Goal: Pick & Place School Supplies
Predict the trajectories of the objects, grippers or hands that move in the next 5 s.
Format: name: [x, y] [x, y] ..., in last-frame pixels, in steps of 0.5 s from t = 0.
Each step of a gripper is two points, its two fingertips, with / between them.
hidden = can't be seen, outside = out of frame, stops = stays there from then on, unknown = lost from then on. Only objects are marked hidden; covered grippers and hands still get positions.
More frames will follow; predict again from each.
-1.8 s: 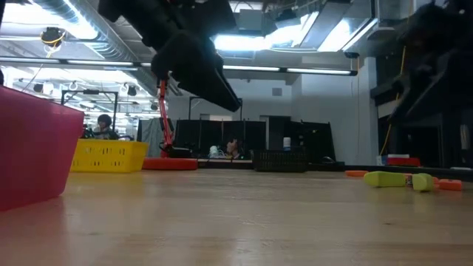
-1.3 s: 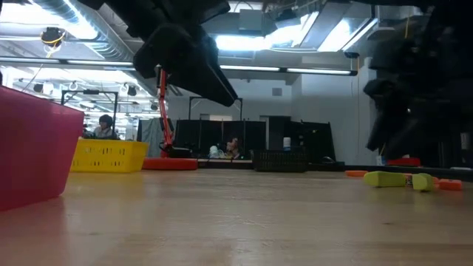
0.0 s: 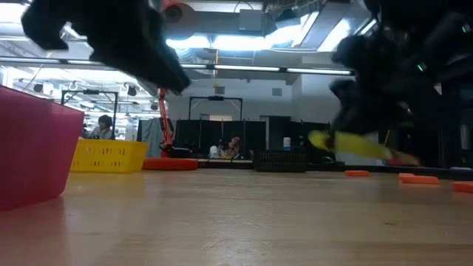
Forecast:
pliers with yellow-green handles: [360, 146] [302, 55] [284, 39] [282, 33] [288, 33] [289, 29] [288, 26] [288, 26] [288, 26] [290, 27] [294, 29]
robot's left gripper: [188, 87]/[183, 91] outside outside [275, 1]/outside [281, 13]/[282, 13] outside outside outside outside outside outside
robot's right gripper: [327, 140]/[325, 138] [270, 40]/[268, 41] [251, 15]/[250, 16] [251, 7]/[250, 8] [252, 5]/[250, 6] [252, 2]/[250, 4] [251, 5]/[250, 6] [253, 5]/[252, 6] outside outside outside

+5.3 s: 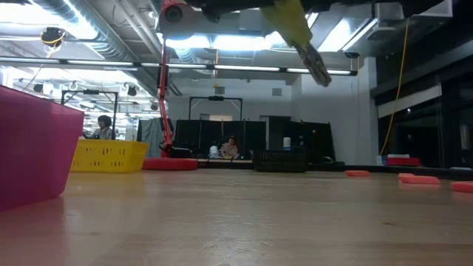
pliers with yellow-green handles: [296, 30] [231, 57] [165, 83] [100, 110] [103, 116] [106, 122] [109, 131] [112, 152] stops
robot's left gripper: outside [231, 65]/[232, 66] [148, 88]/[150, 89] [115, 98]/[115, 99] [109, 101]/[108, 101] [109, 112]/[108, 112] [117, 127]/[116, 127] [120, 131]/[115, 131] [171, 87]/[169, 83] [195, 40]/[196, 37] [184, 53]/[186, 52]
robot's right gripper: outside outside outside outside outside outside outside outside [347, 23]/[340, 28] [434, 122]/[435, 130] outside

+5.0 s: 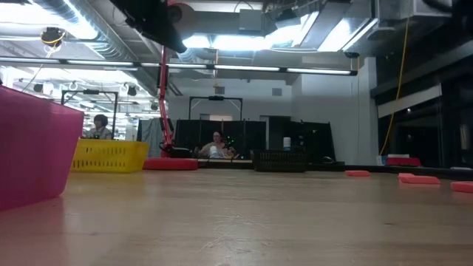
pliers with yellow-green handles: hidden hidden hidden [460, 106] [409, 47] [322, 5] [286, 4] [285, 7] [285, 10] [280, 12] [258, 14]
robot's left gripper: [184, 53]/[186, 52] [188, 49]/[190, 49] [188, 48]/[189, 45] [169, 51]/[171, 49] [175, 57]/[178, 51] [203, 6]/outside outside outside [249, 14]/[250, 8] outside outside

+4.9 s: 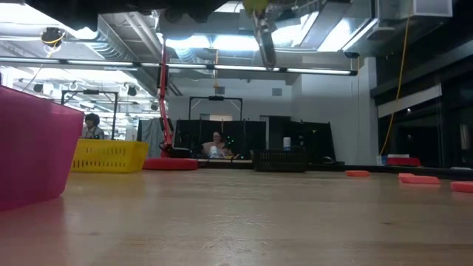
pliers with yellow-green handles: [259, 14] [251, 13] [210, 40] [170, 67] [130, 95] [124, 122] [108, 139] [117, 144] stops
robot's left gripper: outside outside outside [216, 59]/[218, 60] [151, 92]/[151, 92] [143, 123]/[142, 123] [120, 144]/[119, 144] [144, 105]/[142, 103] [183, 12]/outside [202, 6]/outside [205, 5]/outside
robot's right gripper: outside outside outside outside outside outside outside [374, 25]/[368, 31] outside/[468, 144] outside outside

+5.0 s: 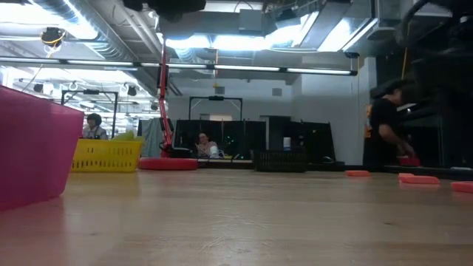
flat orange eraser: [465, 187] [465, 187] [465, 187] [463, 186] [454, 181] [423, 167] [360, 139] [296, 112] [281, 132] [276, 163] [275, 166]
robot's left gripper: [205, 5]/outside [210, 12]/[200, 3] [211, 4]/outside [210, 0]/outside [209, 1]/outside [202, 40]/[195, 34] [241, 65]/[237, 63] [232, 78]/[227, 78] [231, 79]/[225, 80] [227, 83]/[221, 84] [220, 89]/[212, 91]
robot's right gripper: outside outside/[465, 149] outside/[450, 146] outside/[466, 180] outside/[469, 186] [398, 136]/[394, 136] [296, 74]/[296, 73] [274, 100]/[275, 100] [281, 135]/[282, 135] [278, 142]/[285, 144] [312, 146]/[319, 143]

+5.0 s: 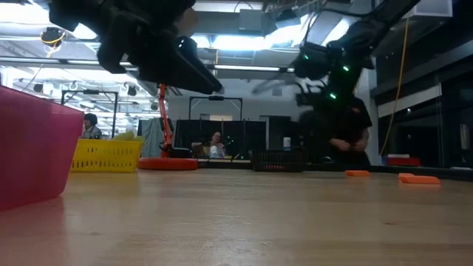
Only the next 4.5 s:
flat orange eraser: [420, 180] [420, 180] [420, 180] [420, 180] [420, 180] [420, 180] [417, 178] [412, 176] [386, 156] [317, 120]
robot's left gripper: [220, 89]/[212, 91] [220, 82]/[213, 85] [220, 82]/[213, 85] [224, 76]/[216, 79] [223, 78]/[216, 81] stops
robot's right gripper: [312, 146]/[319, 143] [344, 152]/[347, 151] [381, 146]/[389, 147] [400, 135]/[412, 139] [407, 132]/[401, 136] [428, 169]/[421, 168] [424, 174]/[418, 170] [400, 173]/[399, 171] [396, 169]/[396, 169] [284, 89]/[284, 89]

